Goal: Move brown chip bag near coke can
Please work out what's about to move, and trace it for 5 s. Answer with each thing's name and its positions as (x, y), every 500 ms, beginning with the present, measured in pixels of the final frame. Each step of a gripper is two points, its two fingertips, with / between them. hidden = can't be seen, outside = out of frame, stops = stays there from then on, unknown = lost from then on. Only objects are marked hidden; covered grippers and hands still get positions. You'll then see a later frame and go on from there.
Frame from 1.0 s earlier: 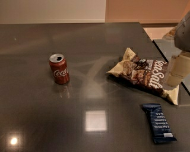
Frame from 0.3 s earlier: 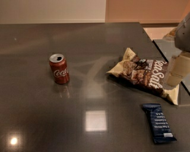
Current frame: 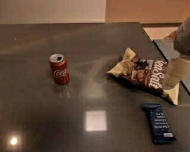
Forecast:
brown chip bag: (149, 75) (149, 75) (149, 75) (149, 75) (149, 75) (148, 74) (145, 70) (133, 64) (121, 61) (113, 63) (104, 67)
robot gripper: (164, 88)/(163, 40) (163, 88)/(163, 45) (161, 89)/(161, 49) (159, 88)/(159, 53) (158, 87)/(157, 55) (153, 80)/(155, 61) (150, 75)/(153, 65) (141, 65)/(142, 60) (130, 61)/(132, 56) (121, 63)/(123, 58) (113, 66)/(114, 60)

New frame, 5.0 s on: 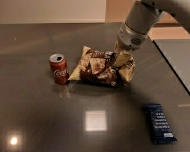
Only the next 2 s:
brown chip bag: (104, 67) (98, 70) (95, 73) (95, 75) (94, 76)
robot gripper: (113, 66)/(114, 60) (108, 68)/(109, 63) (105, 71)/(106, 64) (109, 77)/(102, 56) (114, 84)/(99, 49)

